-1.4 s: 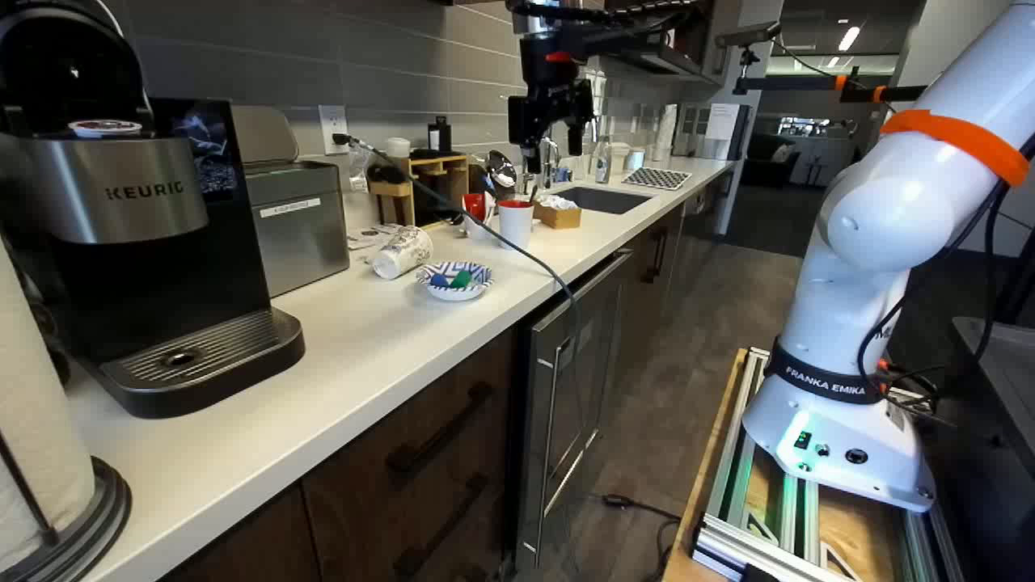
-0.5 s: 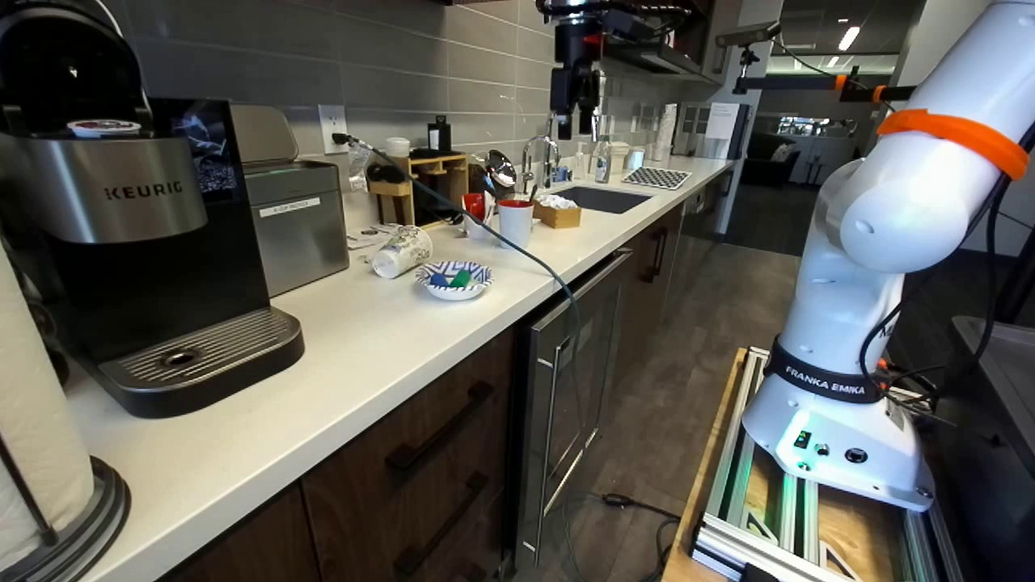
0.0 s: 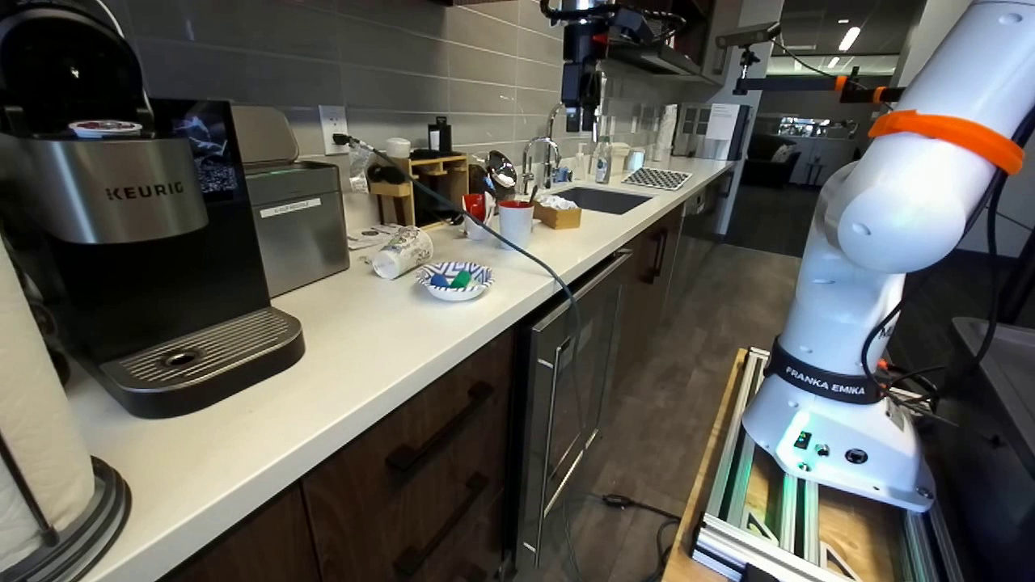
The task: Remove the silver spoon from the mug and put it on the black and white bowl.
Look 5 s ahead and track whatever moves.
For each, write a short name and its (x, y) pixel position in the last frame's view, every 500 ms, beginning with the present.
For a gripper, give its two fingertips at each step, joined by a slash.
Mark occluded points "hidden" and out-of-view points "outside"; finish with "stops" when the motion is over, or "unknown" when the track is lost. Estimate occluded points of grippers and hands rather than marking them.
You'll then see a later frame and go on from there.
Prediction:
gripper: (588, 130)/(574, 132) (588, 130)/(575, 132) (582, 133)/(570, 122) (571, 148)/(556, 133) (561, 149)/(546, 133) (541, 163)/(525, 145) (547, 168)/(528, 159) (553, 194)/(532, 191) (537, 199)/(520, 197) (534, 195)/(527, 194) (547, 194)/(543, 194)

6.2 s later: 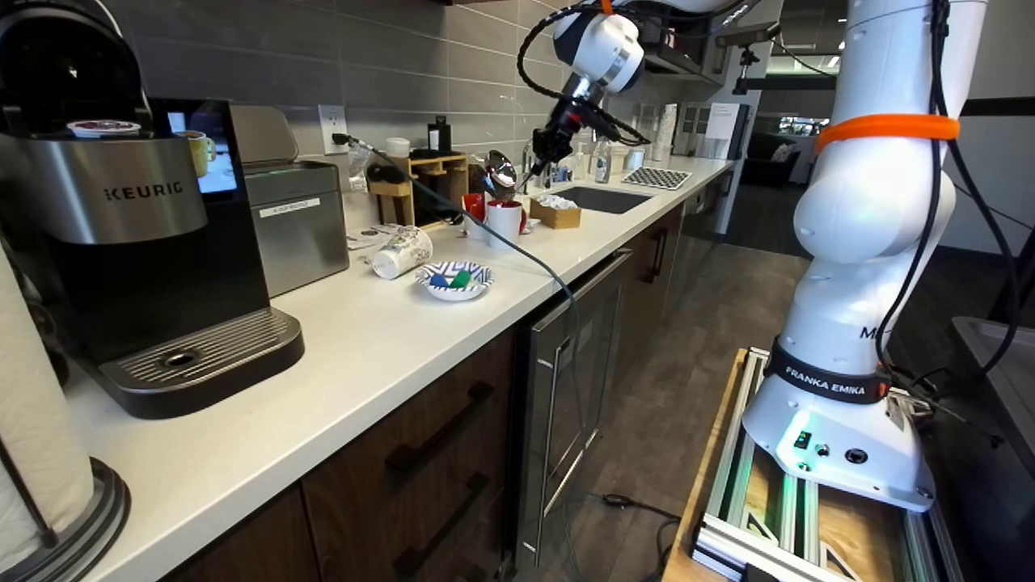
silver spoon: (514, 194) (522, 180) (524, 167) (514, 199) (493, 233) (489, 241) (476, 248) (464, 255) (459, 263) (461, 273) (461, 273)
gripper: (536, 175)/(535, 175) (547, 161)/(547, 161) (550, 148)/(550, 147) (542, 181)/(542, 180) (520, 217)/(520, 216) (511, 220)/(511, 218) (485, 226)/(485, 225) (488, 239)/(487, 238) (485, 246)/(483, 242) (489, 257)/(479, 240) (490, 257)/(474, 237)

